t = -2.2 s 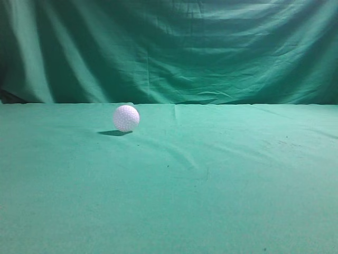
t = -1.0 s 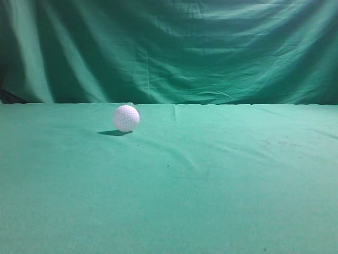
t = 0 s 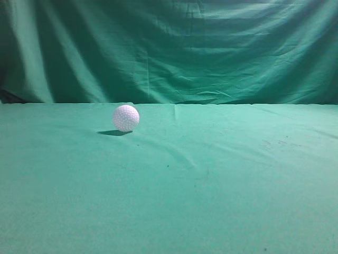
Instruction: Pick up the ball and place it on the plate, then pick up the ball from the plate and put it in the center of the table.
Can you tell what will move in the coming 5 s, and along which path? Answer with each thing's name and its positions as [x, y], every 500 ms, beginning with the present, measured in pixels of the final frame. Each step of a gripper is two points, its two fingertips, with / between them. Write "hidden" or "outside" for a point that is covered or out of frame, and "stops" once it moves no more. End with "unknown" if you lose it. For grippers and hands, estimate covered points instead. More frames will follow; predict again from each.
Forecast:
white dimpled ball: [126, 118] [126, 118] [126, 118] [126, 118] [126, 118] [125, 116] [121, 110] hidden hidden hidden hidden
left gripper: outside outside outside [94, 78]/[117, 74] [109, 113]/[149, 110] [115, 125]/[147, 126] [115, 120]/[136, 120] outside outside outside outside

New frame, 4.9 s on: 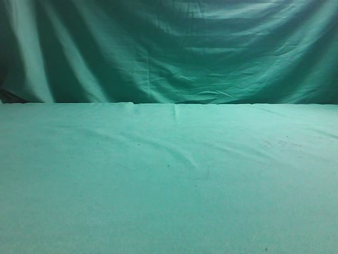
white dimpled ball: hidden hidden hidden hidden [11, 164] [84, 182] [210, 204] [304, 203] [331, 196] [325, 197] [326, 193]

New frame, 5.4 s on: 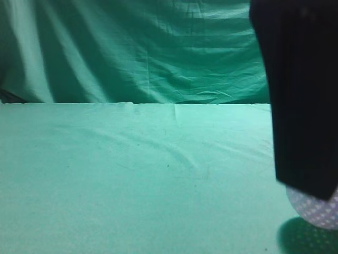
white dimpled ball: [326, 191] [296, 140] [256, 72] [197, 61] [140, 93] [117, 120] stops
right gripper: [303, 189]/[337, 175] [265, 153]/[309, 138] [224, 75]/[272, 62] [174, 63]/[209, 56] [123, 96]/[152, 92] [98, 122]/[136, 117] outside outside outside outside outside

